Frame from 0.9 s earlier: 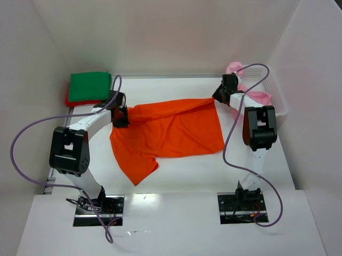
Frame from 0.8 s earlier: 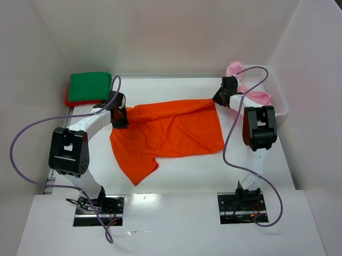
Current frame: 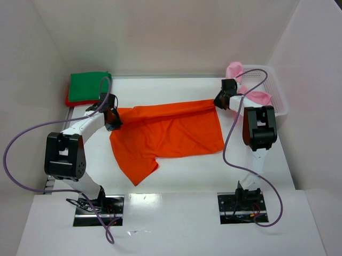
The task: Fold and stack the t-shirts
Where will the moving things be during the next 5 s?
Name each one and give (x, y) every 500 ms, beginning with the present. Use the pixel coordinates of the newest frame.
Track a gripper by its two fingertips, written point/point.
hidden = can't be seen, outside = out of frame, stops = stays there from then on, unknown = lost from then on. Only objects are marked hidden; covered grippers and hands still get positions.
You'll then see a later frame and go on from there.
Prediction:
robot's left gripper: (119, 128)/(119, 128) (120, 129)/(121, 128) (112, 125)/(126, 120) (115, 118)/(127, 113) (115, 114)/(120, 112) (114, 110)/(119, 107) (114, 110)/(114, 110) (109, 111)/(115, 108) (114, 98)/(115, 98) (121, 110)/(121, 110) (120, 114)/(120, 114)
robot's right gripper: (216, 104)/(216, 104) (216, 105)/(217, 106) (211, 99)/(219, 104) (211, 94)/(219, 100) (211, 94)/(219, 100) (210, 97)/(219, 103) (192, 102)/(201, 106) (158, 103)/(168, 106) (141, 112)/(148, 113) (131, 114)/(139, 115) (133, 125)/(136, 124)

